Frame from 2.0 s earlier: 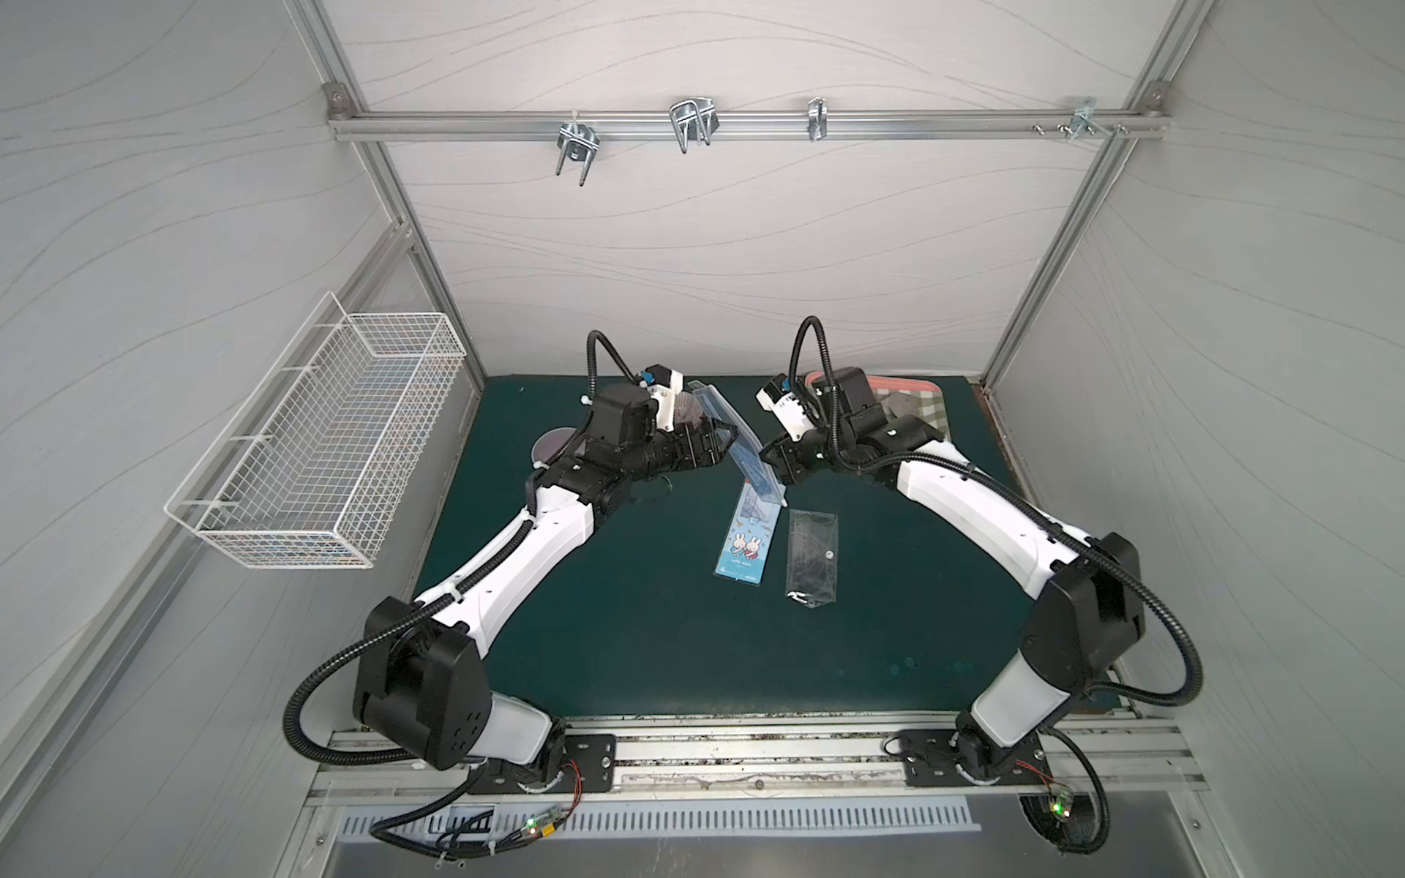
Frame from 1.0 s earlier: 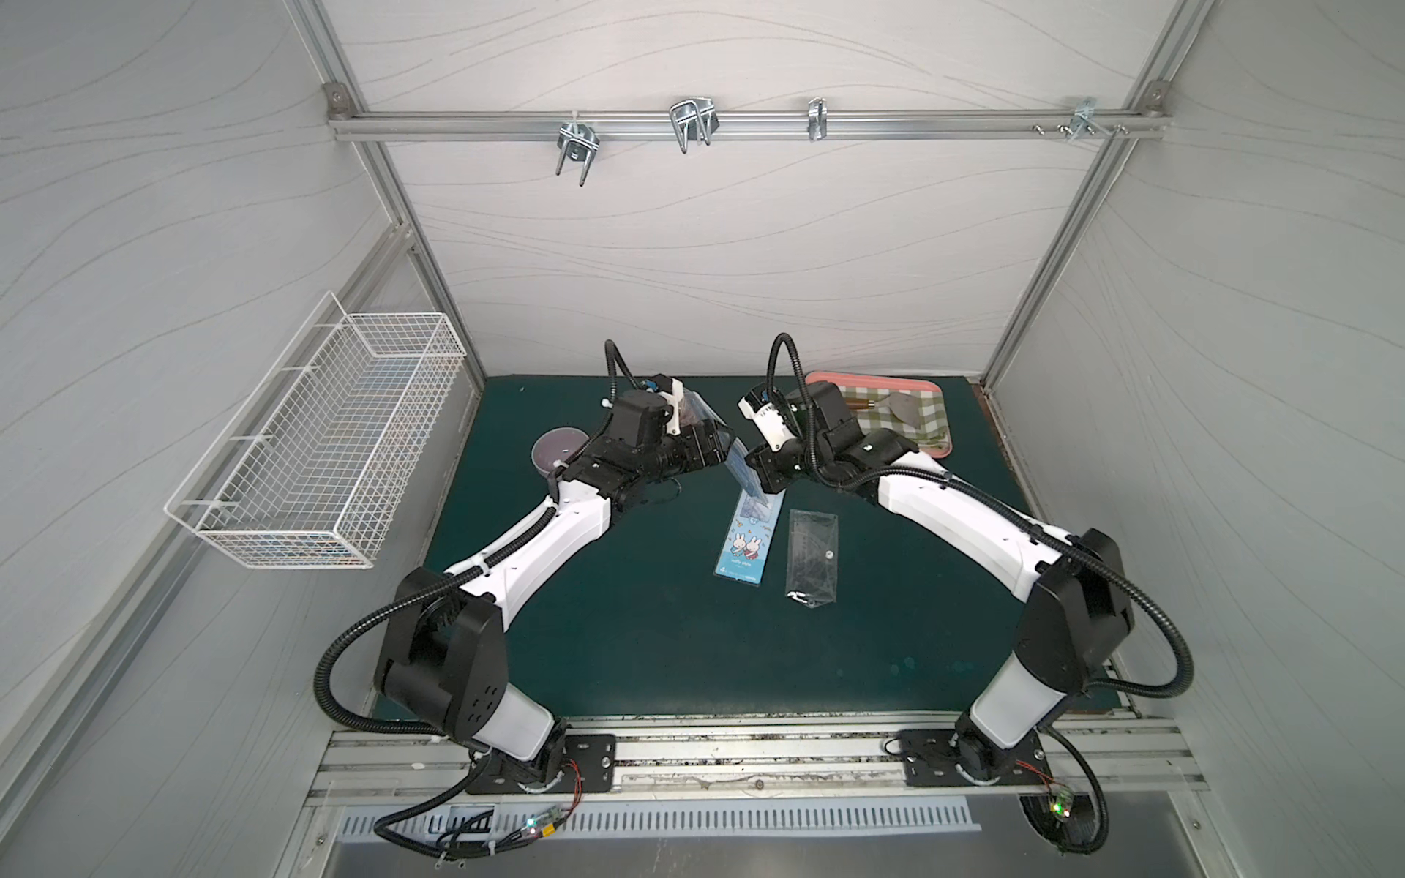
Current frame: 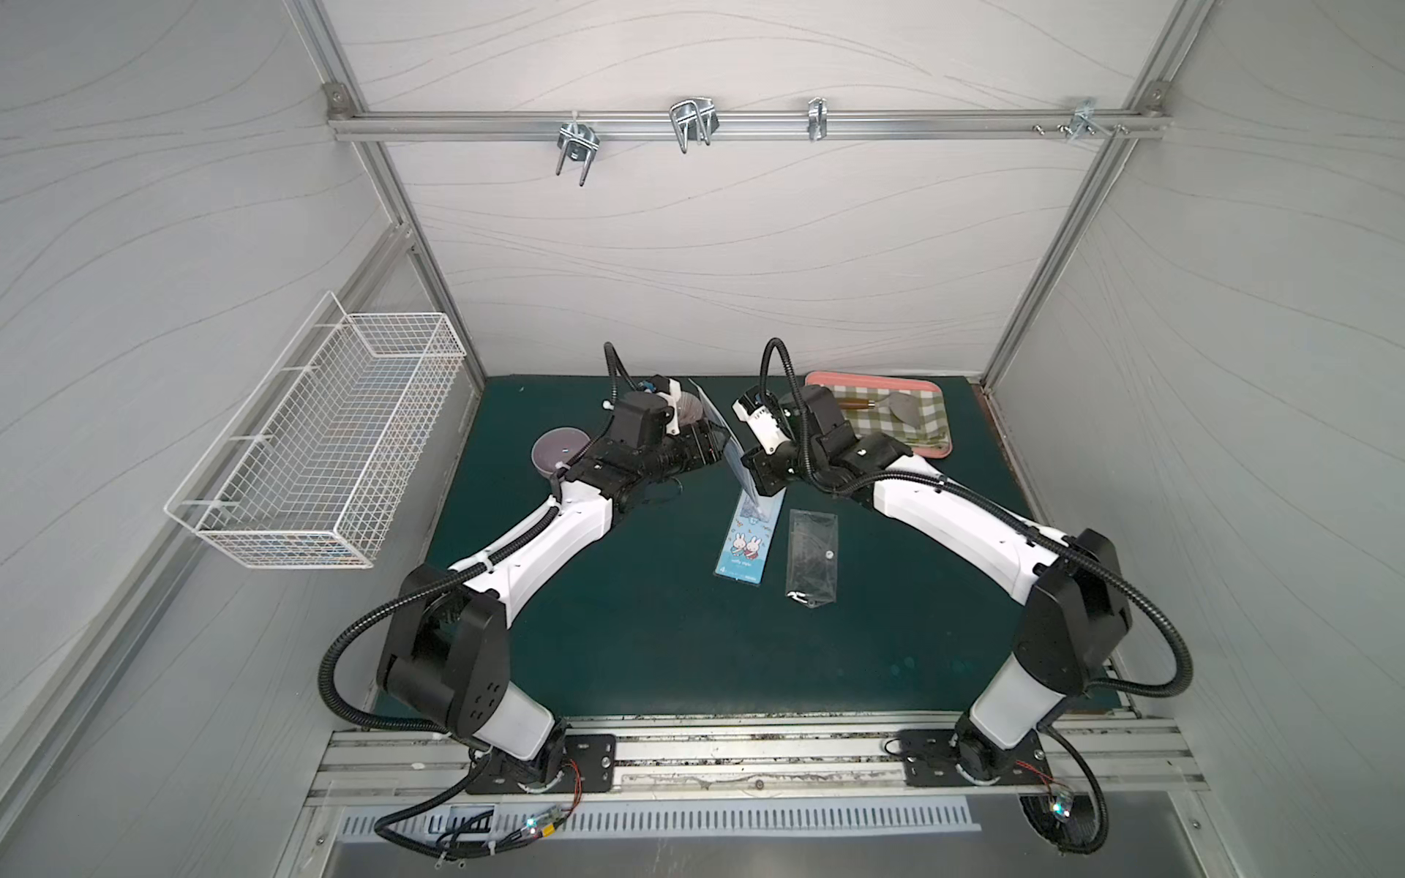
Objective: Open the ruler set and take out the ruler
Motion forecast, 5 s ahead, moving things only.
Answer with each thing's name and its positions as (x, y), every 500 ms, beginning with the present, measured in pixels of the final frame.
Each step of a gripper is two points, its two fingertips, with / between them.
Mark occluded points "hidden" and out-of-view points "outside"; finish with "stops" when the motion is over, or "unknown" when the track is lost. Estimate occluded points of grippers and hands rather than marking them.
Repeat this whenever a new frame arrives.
clear blue triangle ruler: (738, 461) (729, 452) (727, 457) (718, 470) (720, 469) (722, 468) (724, 468) (726, 474) (716, 480) stops
clear blue protractor: (740, 465) (731, 454) (729, 459) (720, 474) (722, 473) (724, 473) (727, 472) (728, 478) (717, 485) stops

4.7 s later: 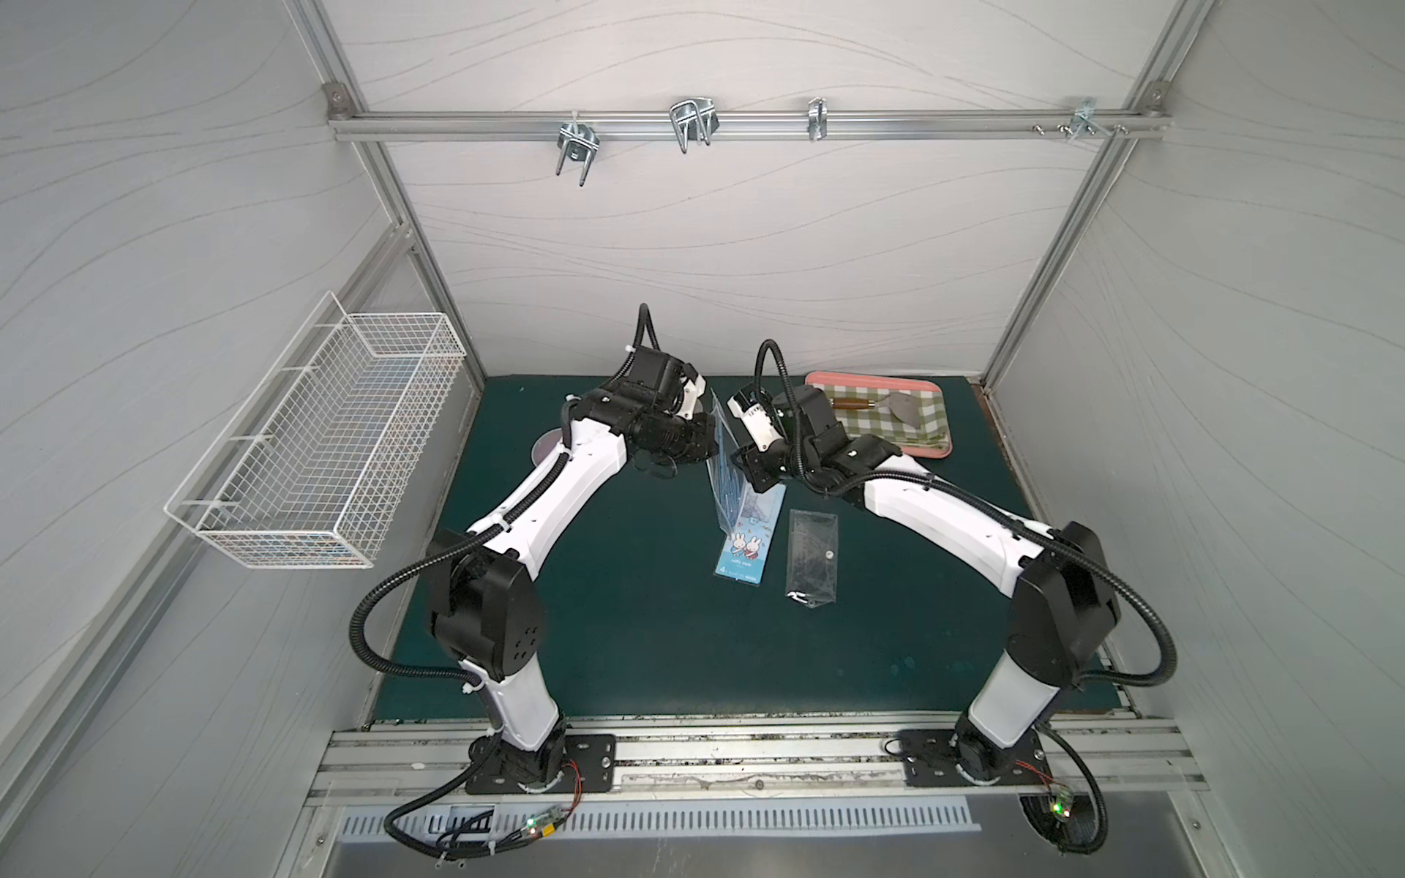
clear plastic ruler pouch: (724, 463) (709, 462) (701, 461) (696, 464) (691, 467) (687, 469) (678, 472) stops
clear blue triangle ruler: (727, 485) (711, 485) (702, 485) (696, 488) (691, 490) (687, 491) (676, 492) stops
clear blue protractor: (727, 489) (711, 489) (702, 489) (696, 492) (691, 494) (687, 495) (676, 496) stops
robot's left gripper: (715, 448)/(715, 448) (704, 449)/(704, 449) (704, 447)/(704, 447) (697, 448)/(697, 448) (696, 448)/(696, 448) (691, 444)/(691, 444) (674, 447)/(674, 447) stops
robot's right gripper: (735, 456)/(743, 451) (736, 459)/(737, 459) (703, 498)/(703, 498) (702, 497)/(702, 497) (708, 485)/(708, 485) (705, 488)/(705, 488) (707, 477)/(707, 477) (699, 484)/(700, 483) (684, 495)/(691, 491) (677, 487)/(686, 481) (673, 480)/(682, 476)

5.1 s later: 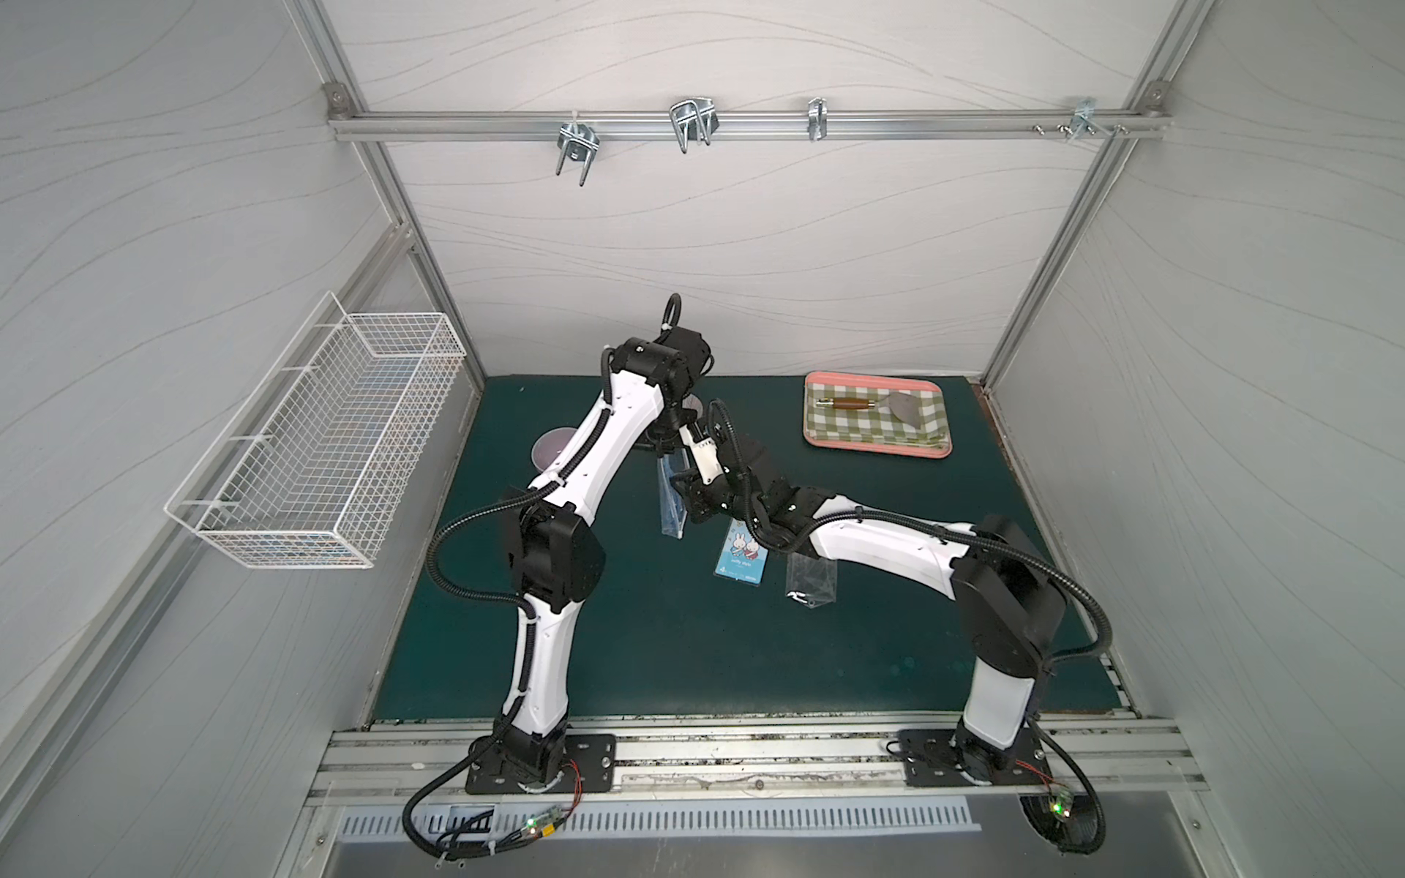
clear plastic ruler pouch: (670, 474) (666, 473) (670, 472) (677, 473) (683, 476) (689, 474) (694, 474) (694, 474) (709, 468) (741, 455) (765, 449)
clear blue triangle ruler: (672, 494) (669, 494) (671, 494) (678, 495) (683, 496) (689, 496) (694, 496) (694, 496) (709, 490) (745, 475) (773, 468)
clear blue protractor: (672, 498) (669, 498) (671, 499) (678, 500) (683, 500) (689, 500) (694, 500) (694, 500) (709, 494) (746, 480) (775, 472)
robot's left gripper: (665, 451)/(665, 451) (660, 448)/(660, 448) (671, 453)/(671, 453) (675, 451)/(675, 451) (680, 454)/(680, 454) (684, 451)/(684, 451) (687, 451)/(687, 451) (690, 452)/(690, 452) (686, 444)/(704, 444) (657, 455)/(694, 452) (679, 458)/(713, 453)
robot's right gripper: (672, 479)/(680, 475) (668, 475)/(676, 471) (672, 495)/(680, 490) (685, 502)/(691, 499) (694, 494)/(708, 486) (697, 472)/(717, 463) (699, 462)/(716, 456) (709, 457)/(709, 457) (721, 457)/(721, 457) (754, 440)/(754, 440) (784, 418)/(784, 418)

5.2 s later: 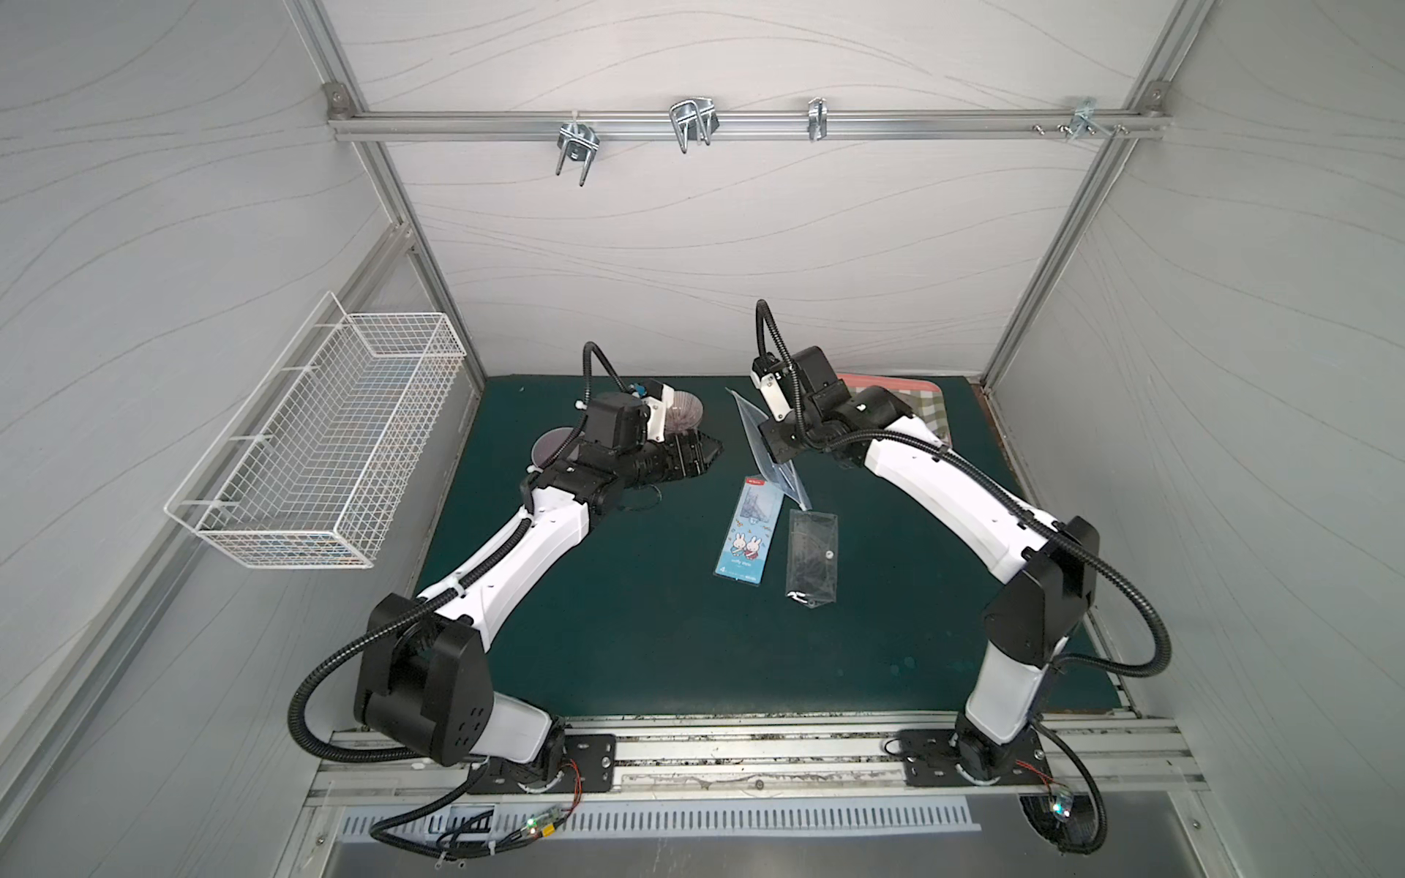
clear plastic ruler pouch: (771, 450) (771, 455) (771, 459) (771, 461) (762, 468) (760, 470) (758, 470) (755, 468) stops
clear blue triangle ruler: (779, 468) (779, 472) (779, 477) (778, 479) (767, 484) (764, 485) (764, 486) (764, 487) (762, 487) stops
clear blue protractor: (782, 472) (782, 476) (782, 481) (780, 483) (769, 488) (766, 489) (766, 489) (766, 489) (765, 489) stops
robot's left gripper: (689, 451)/(721, 446) (708, 457)/(735, 453) (730, 469)/(741, 466) (742, 479)/(747, 476) (749, 473)/(753, 470) (753, 484)/(757, 482) (758, 497)/(764, 494) (761, 504)/(768, 499) (759, 502)/(767, 498) (759, 503)/(763, 501) (755, 505)/(755, 505)
robot's right gripper: (778, 428)/(778, 428) (777, 442)/(777, 442) (780, 437)/(780, 437) (776, 436)/(776, 436) (767, 444)/(767, 444) (763, 443)/(764, 443) (762, 444)/(762, 444) (757, 444)/(757, 444) stops

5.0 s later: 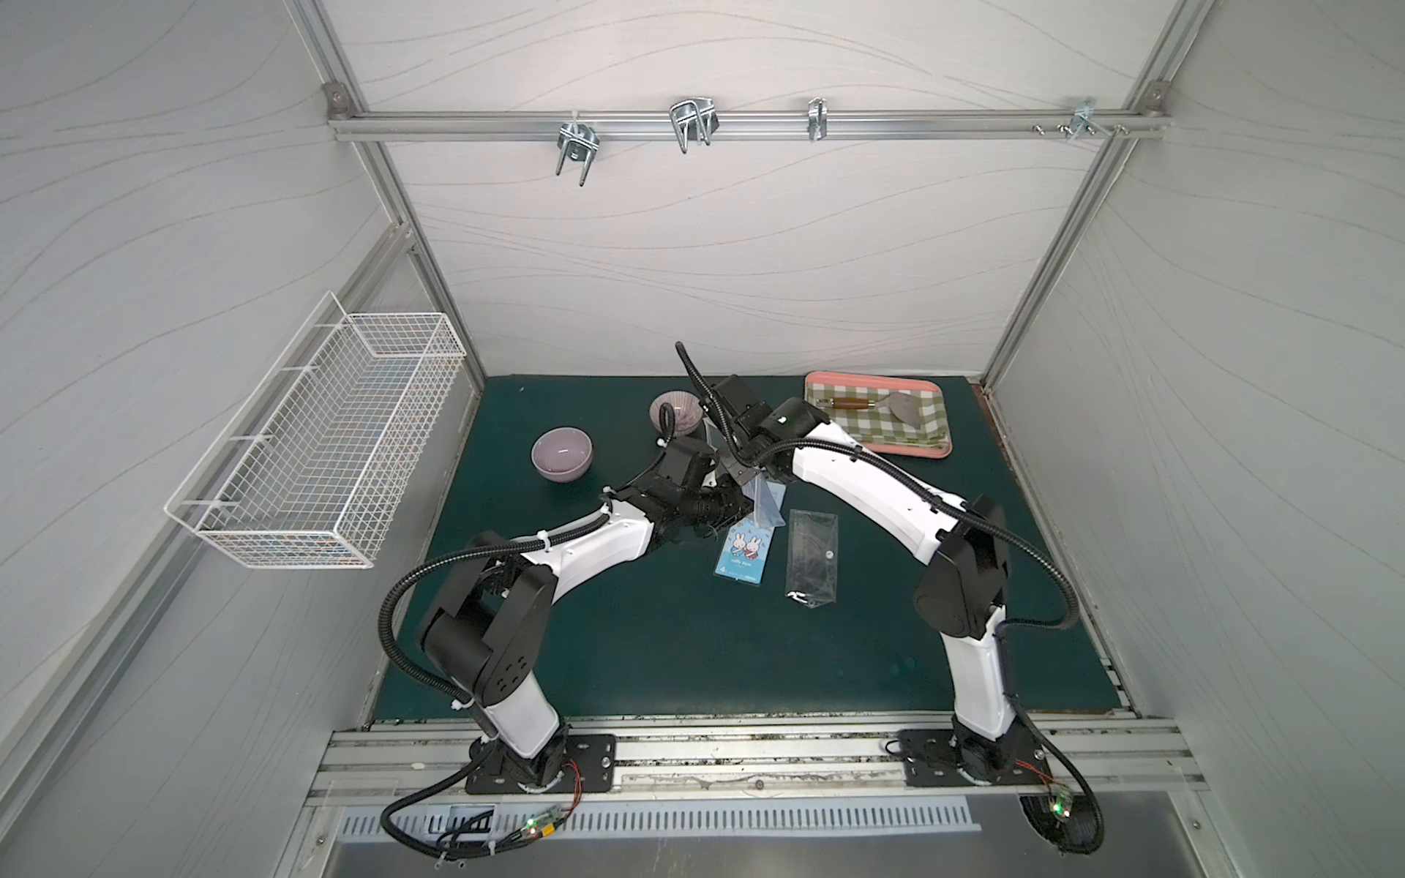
clear plastic ruler pouch: (744, 472) (754, 476) (769, 480) (779, 480) (785, 476) (792, 471) (795, 468) (796, 468) (794, 467) (778, 465) (760, 466)
clear blue triangle ruler: (753, 492) (760, 495) (768, 499) (746, 503) (706, 506) (666, 510) (647, 511) stops
clear blue protractor: (755, 494) (763, 496) (778, 497) (787, 496) (793, 491) (799, 487) (801, 484) (802, 483) (801, 483) (786, 482) (768, 482)
robot's left gripper: (755, 505)/(755, 505) (753, 507)/(753, 507) (757, 494)/(757, 494) (730, 511)/(730, 511) (663, 519)/(663, 519) (644, 511)/(644, 511) (639, 516)/(639, 516) (628, 524)/(639, 514) (649, 514)/(669, 505) (694, 484)/(708, 474) (718, 468)/(731, 459)
robot's right gripper: (750, 449)/(750, 449) (763, 452)/(763, 452) (778, 449)/(778, 449) (798, 448)/(799, 448) (803, 438)/(803, 438) (803, 437)/(803, 437) (800, 434)/(800, 434) (802, 431)/(802, 431) (801, 432)/(801, 432) (784, 430)/(784, 430) (762, 429)/(762, 429)

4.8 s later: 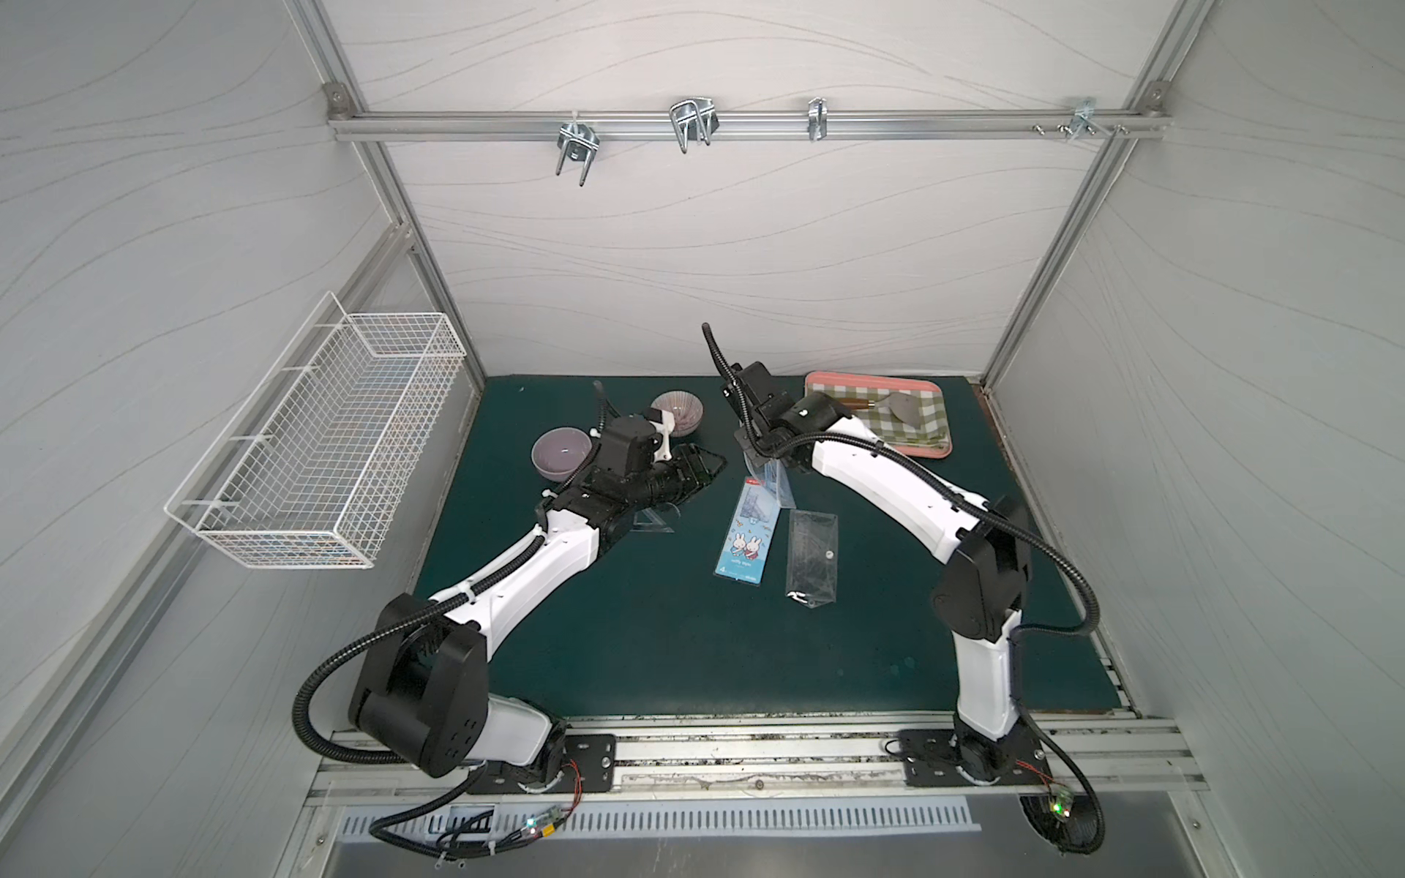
clear plastic ruler pouch: (766, 465) (751, 468) (741, 464) (735, 464) (735, 462) (734, 465) (731, 461) (735, 462) (742, 468) (754, 470) (766, 472)
clear blue protractor: (775, 481) (757, 483) (748, 483) (744, 485) (742, 483) (742, 485) (740, 483) (740, 483) (736, 486) (714, 492) (692, 497)
robot's left gripper: (712, 470)/(725, 460) (725, 466)/(734, 458) (727, 465)/(735, 456) (731, 486)/(738, 479) (733, 489)/(740, 482) (735, 486)/(743, 479) (735, 490)/(740, 486) (740, 487)/(740, 487) (730, 488)/(730, 488) (716, 481)/(716, 481) (671, 501)/(672, 501)
robot's right gripper: (771, 425)/(771, 425) (756, 433)/(756, 432) (745, 443)/(745, 443) (740, 444)/(740, 443) (742, 439)/(743, 439) (734, 444)/(734, 444) (738, 442)/(738, 442) (740, 440)/(740, 440) (749, 443)/(749, 443) (756, 449)/(756, 448) (771, 441)/(771, 441)

